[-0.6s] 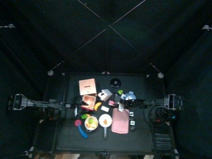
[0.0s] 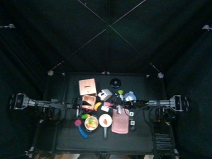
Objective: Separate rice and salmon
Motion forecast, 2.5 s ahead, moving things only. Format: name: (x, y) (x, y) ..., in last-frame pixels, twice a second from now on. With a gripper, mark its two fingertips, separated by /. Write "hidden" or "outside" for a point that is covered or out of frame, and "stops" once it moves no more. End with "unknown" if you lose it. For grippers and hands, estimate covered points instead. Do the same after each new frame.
pink salmon slice: (108, 104) (108, 106) (107, 108) stops
robot's left gripper: (92, 106)/(91, 113) (99, 107)/(98, 115) (104, 106)/(103, 114) stops

